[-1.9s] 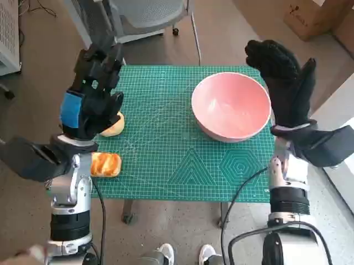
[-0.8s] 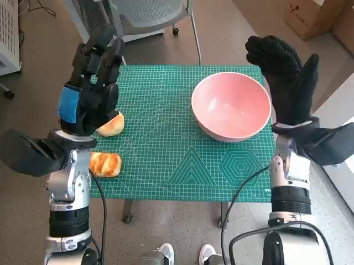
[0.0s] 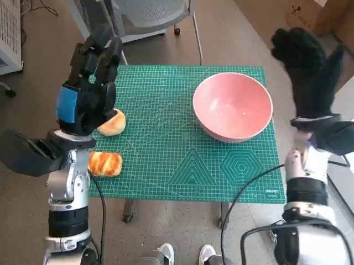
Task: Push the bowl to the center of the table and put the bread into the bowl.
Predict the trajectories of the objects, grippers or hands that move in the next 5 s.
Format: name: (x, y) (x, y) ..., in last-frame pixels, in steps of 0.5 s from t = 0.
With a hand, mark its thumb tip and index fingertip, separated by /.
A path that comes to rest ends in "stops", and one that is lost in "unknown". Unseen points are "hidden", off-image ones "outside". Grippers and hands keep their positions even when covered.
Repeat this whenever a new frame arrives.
pink bowl: (231, 107) (231, 107) (231, 107) (223, 105) (201, 102) (184, 101) (180, 100) stops
hand on the left: (111, 85)/(106, 25) (110, 85)/(104, 26) (108, 89)/(101, 32) (102, 95)/(93, 38) (94, 100)/(83, 41) (85, 107)/(72, 50) (83, 111)/(68, 56) (84, 111)/(68, 56) (84, 118)/(70, 58) (87, 143)/(73, 86) (81, 165)/(89, 115)
hand on the right: (341, 47)/(293, 31) (352, 49)/(310, 38) (320, 65)/(290, 62) (295, 76)/(269, 77) (268, 76)/(244, 77) (244, 68)/(220, 72) (234, 69)/(210, 73) (250, 54)/(222, 54) (296, 38)/(254, 28) (310, 42)/(264, 26) (312, 44)/(265, 27)

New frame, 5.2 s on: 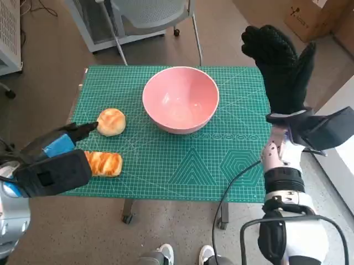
long striped bread: (98, 165) (98, 165) (99, 163) (100, 161) (101, 160) (94, 142) (99, 121) (128, 98) (157, 76) (173, 77) (177, 98)
hand on the left: (77, 172)/(96, 125) (88, 175)/(102, 131) (92, 175)/(106, 136) (97, 174)/(110, 140) (101, 173)/(114, 144) (91, 158)/(109, 125) (94, 140)/(115, 104) (123, 118)/(145, 80) (151, 95)/(174, 56) (164, 87)/(188, 46) (164, 91)/(189, 49)
hand on the right: (312, 45)/(265, 28) (312, 47)/(265, 31) (314, 48)/(267, 32) (316, 49)/(269, 33) (318, 50)/(271, 34) (319, 50)/(272, 33) (321, 51)/(274, 33) (325, 55)/(277, 36) (328, 58)/(281, 39) (332, 61)/(284, 40) (336, 63)/(287, 41)

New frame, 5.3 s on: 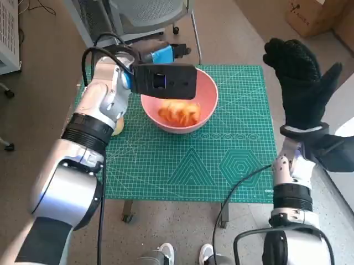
long striped bread: (179, 113) (182, 109) (186, 105) (185, 106) (183, 108) stops
hand on the left: (163, 94)/(190, 50) (140, 91)/(166, 42) (117, 88)/(142, 34) (110, 99)/(126, 45) (111, 116)/(118, 68) (108, 127)/(116, 85) (106, 133)/(114, 92) (107, 136)/(115, 97) (112, 136)/(119, 100) (111, 136)/(124, 107) (107, 134)/(120, 111)
hand on the right: (338, 65)/(289, 42) (332, 64)/(284, 42) (326, 63)/(278, 42) (322, 60)/(274, 41) (322, 58)/(274, 40) (324, 57)/(277, 39) (327, 57)/(279, 38) (329, 57)/(281, 38) (331, 59)/(283, 39) stops

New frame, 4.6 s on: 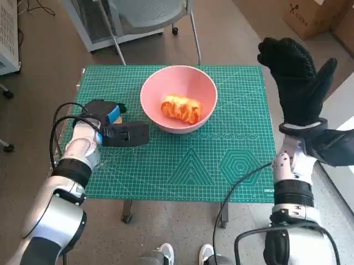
round bread bun: (110, 122) (105, 119) (98, 96) (105, 66) (150, 62) (172, 75) hidden hidden hidden (174, 114) (174, 114)
hand on the left: (111, 136)/(125, 109) (106, 133)/(119, 111) (100, 110)/(113, 88) (105, 83)/(121, 54) (149, 79)/(168, 51) (169, 91)/(190, 66) (172, 96)/(195, 63) (170, 98)/(195, 57) (167, 99)/(189, 48) (152, 92)/(153, 26) (122, 75)/(98, 5)
hand on the right: (333, 61)/(284, 40) (334, 60)/(285, 40) (332, 60)/(284, 40) (331, 60)/(283, 40) (331, 60)/(283, 40) (341, 64)/(290, 43) (342, 66)/(292, 44) (341, 67)/(291, 45) (340, 68)/(290, 46) (338, 64)/(288, 42) (339, 44)/(286, 23)

